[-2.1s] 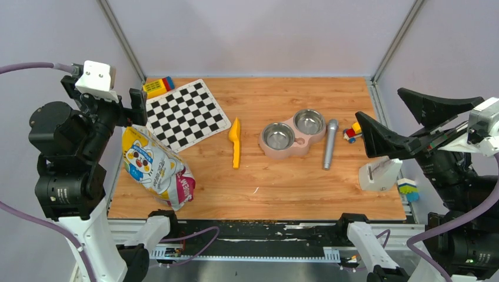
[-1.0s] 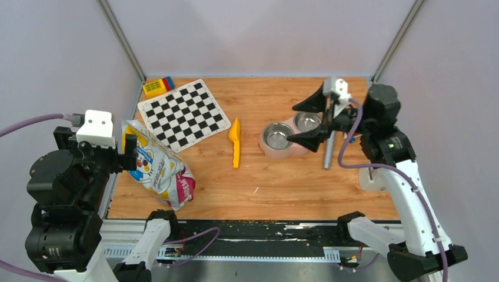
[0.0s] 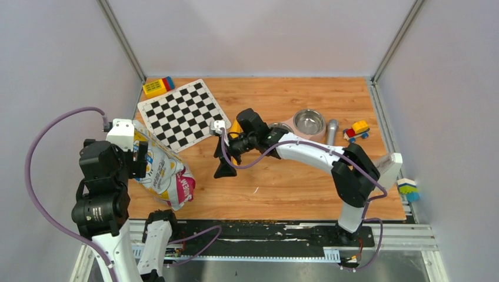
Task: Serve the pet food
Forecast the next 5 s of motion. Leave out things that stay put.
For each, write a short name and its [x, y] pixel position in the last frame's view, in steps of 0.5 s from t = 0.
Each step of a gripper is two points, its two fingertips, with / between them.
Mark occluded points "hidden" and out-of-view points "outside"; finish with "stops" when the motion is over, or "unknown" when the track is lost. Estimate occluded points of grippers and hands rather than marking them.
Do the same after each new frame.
printed pet food bag: [158, 166] [158, 166] [158, 166] [158, 166] [158, 166] [159, 166] [163, 163] [171, 160] [185, 154] [200, 148] [207, 146]
robot's left gripper: [102, 157]/[135, 158] [107, 157]/[139, 158] [115, 161]/[145, 161] [118, 161]/[148, 160] [123, 158]/[153, 158] [122, 159]/[152, 160] [115, 161]/[146, 160] [102, 160]/[134, 157] [116, 161]/[144, 161] [135, 144]/[160, 147] [139, 127]/[165, 134]
robot's right gripper: [214, 177]/[213, 157] [199, 191]/[199, 174] [193, 189]/[194, 176] [194, 189]/[195, 179] [191, 189]/[193, 178] [183, 178]/[185, 170] [190, 171]/[190, 170] [205, 157]/[205, 157] [224, 145]/[224, 145] [238, 133]/[238, 133] [236, 122]/[240, 118]

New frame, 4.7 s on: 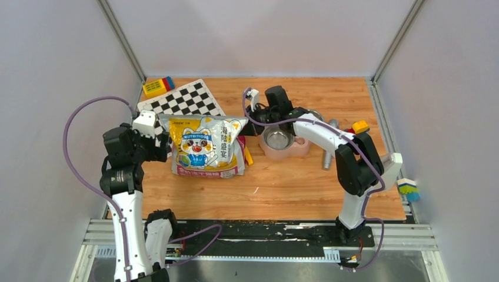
pink double pet bowl: [293, 134] [293, 134] [293, 134] [293, 134] [295, 136] [304, 145] [313, 151] [314, 152] [314, 152] [315, 144] [315, 134]
silver microphone: [331, 144] [331, 144] [331, 144] [331, 144] [331, 144] [335, 145] [341, 145] stops
robot's left gripper: [141, 140]/[166, 145] [138, 113]/[164, 121] [148, 102]/[172, 113] [150, 111]/[175, 121] [149, 115]/[174, 124] stops
robot's right gripper: [239, 132]/[239, 132] [237, 118]/[242, 111] [248, 119]/[255, 109] [263, 126]/[274, 119] [264, 123]/[274, 115] [278, 142]/[288, 132] [289, 150]/[299, 139] [299, 137]/[311, 125] [307, 155]/[316, 141] [312, 146]/[315, 139] [313, 132]/[314, 124]

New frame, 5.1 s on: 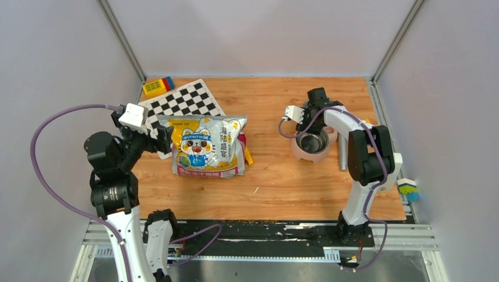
pink double pet bowl: [315, 131] [314, 127] [314, 124] [313, 119] stops
yellow plastic scoop: [242, 141] [242, 141] [242, 141] [242, 141] [242, 141] [242, 141] [242, 141] [242, 140] [243, 139] [247, 136] [251, 134]
robot's right gripper: [312, 132]/[314, 123] [315, 133]/[317, 121] [313, 129]/[313, 116] [310, 125]/[311, 106] [297, 117]/[307, 98] [266, 139]/[277, 128] [250, 151]/[263, 145] [244, 155]/[257, 150] [245, 154]/[255, 151] [258, 145]/[271, 142] [255, 145]/[267, 141]

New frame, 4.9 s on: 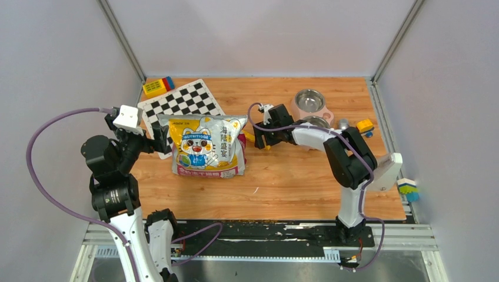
yellow plastic scoop: [249, 135] [258, 130] [272, 142] [286, 155] [301, 167] [308, 167] [311, 166] stops
robot's left gripper: [140, 119]/[167, 125] [139, 119]/[167, 125] [140, 119]/[167, 126] [140, 119]/[168, 126] [142, 119]/[169, 126] [144, 112]/[170, 119] [147, 95]/[171, 104] [173, 90]/[193, 102] [182, 94]/[200, 108] [180, 100]/[198, 115] [174, 100]/[194, 116]
robot's right gripper: [256, 146]/[268, 141] [267, 144]/[272, 142] [286, 135]/[291, 134] [291, 140]/[295, 137] [319, 176]/[322, 171] [325, 182]/[333, 161] [287, 132]/[297, 109] [245, 110]/[256, 92] [243, 113]/[255, 98] [239, 134]/[245, 121] [243, 140]/[246, 126]

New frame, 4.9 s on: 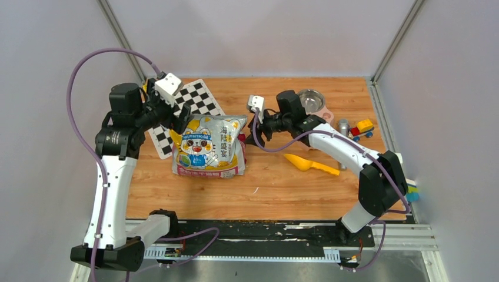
printed pet food bag: [207, 146] [207, 146] [207, 146] [208, 145] [210, 144] [219, 142] [225, 140] [227, 138] [226, 136] [227, 134] [230, 134]
robot's left gripper: [174, 100]/[194, 115] [171, 102]/[193, 117] [170, 104]/[192, 118] [171, 104]/[192, 118] [170, 105]/[192, 119] [147, 99]/[171, 105] [144, 92]/[167, 94] [168, 97]/[188, 99] [186, 104]/[203, 107] [191, 112]/[207, 119] [202, 123]/[216, 132]
robot's right gripper: [244, 142]/[247, 128] [239, 133]/[242, 123] [238, 132]/[240, 127] [237, 128]/[238, 127] [243, 123]/[243, 123] [254, 123]/[255, 122] [263, 122]/[264, 121] [264, 115]/[264, 115] [259, 107]/[260, 107] [253, 98]/[253, 98] [245, 93]/[246, 92]

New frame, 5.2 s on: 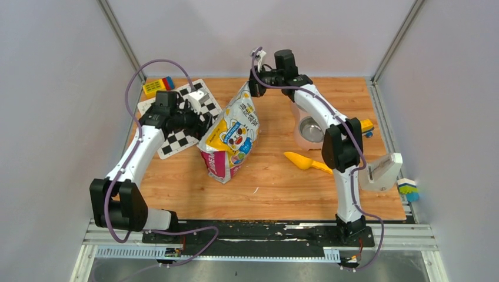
robot's left gripper: [205, 126]/[219, 136] [202, 125]/[217, 134] [198, 101]/[215, 112] [201, 91]/[217, 100] [211, 88]/[225, 95] [214, 73]/[228, 80] [216, 85]/[229, 91] [219, 89]/[230, 94] [220, 90]/[230, 94] [224, 91]/[228, 93] [228, 93]/[228, 93]
robot's right gripper: [239, 93]/[239, 92] [243, 87]/[251, 80] [255, 77]/[268, 69] [246, 90]/[254, 91] [242, 95]/[249, 96] [254, 100]/[260, 99] [251, 107]/[256, 107] [248, 109]/[254, 108] stops

